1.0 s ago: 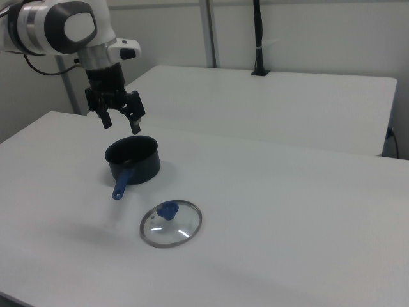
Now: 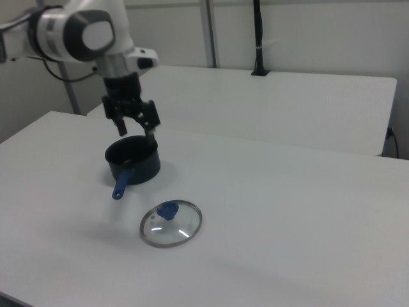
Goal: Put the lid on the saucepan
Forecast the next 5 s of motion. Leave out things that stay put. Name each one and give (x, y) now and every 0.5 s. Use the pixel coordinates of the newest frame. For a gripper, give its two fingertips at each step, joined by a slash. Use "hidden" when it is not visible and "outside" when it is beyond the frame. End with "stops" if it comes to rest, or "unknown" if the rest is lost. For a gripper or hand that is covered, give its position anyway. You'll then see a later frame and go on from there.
glass lid with blue knob: (171, 223) (171, 223) (171, 223) (172, 224) (170, 205) (166, 170) (155, 157) (142, 150) (131, 145) (130, 146) (128, 147)
robot gripper: (123, 134)/(151, 141) (146, 172)/(175, 181) (152, 187)/(176, 195) (158, 202)/(177, 209) (159, 190)/(175, 196) (157, 157)/(170, 163) (146, 144)/(158, 150) (134, 137)/(143, 143) (123, 132)/(131, 138) (122, 133)/(130, 139) (120, 135)/(128, 140)

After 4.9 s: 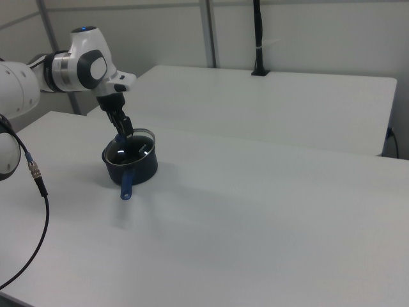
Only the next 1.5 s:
robot gripper: (121, 134)/(128, 139) (117, 138)/(125, 144) (111, 133)/(123, 141) (106, 126)/(122, 135)

